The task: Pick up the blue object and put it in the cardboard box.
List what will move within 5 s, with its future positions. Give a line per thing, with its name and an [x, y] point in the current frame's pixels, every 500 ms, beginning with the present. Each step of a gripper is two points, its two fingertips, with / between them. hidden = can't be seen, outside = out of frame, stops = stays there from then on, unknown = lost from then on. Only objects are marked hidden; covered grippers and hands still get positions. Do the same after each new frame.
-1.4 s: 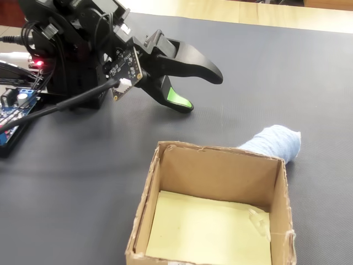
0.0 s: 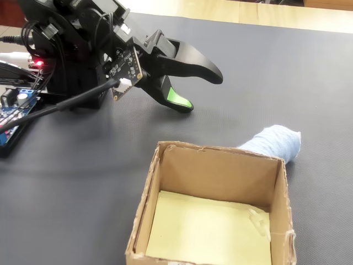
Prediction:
light blue yarn spool: [268, 149] [268, 149] [268, 149] [268, 149] [268, 149] [269, 150] [273, 153] [276, 113] [245, 113] [216, 229] [201, 228]
black gripper with green pad: [191, 109]/[220, 81] [199, 106]/[227, 82] [207, 103]/[235, 83] [216, 104]/[245, 89] [231, 120]/[266, 115] [248, 144]/[284, 147] [259, 153]/[289, 157] [253, 118]/[292, 108] [227, 118]/[257, 109] [213, 151]/[227, 138] [231, 112]/[250, 76]

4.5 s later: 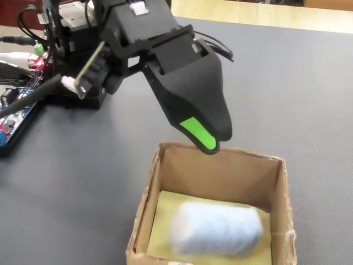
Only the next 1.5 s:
light blue yarn spool: [216, 229] [201, 228] [195, 228] [195, 228]
black gripper with green pad: [213, 151]/[227, 138] [231, 112]/[250, 76] [221, 101]/[245, 63] [199, 108]/[226, 79]

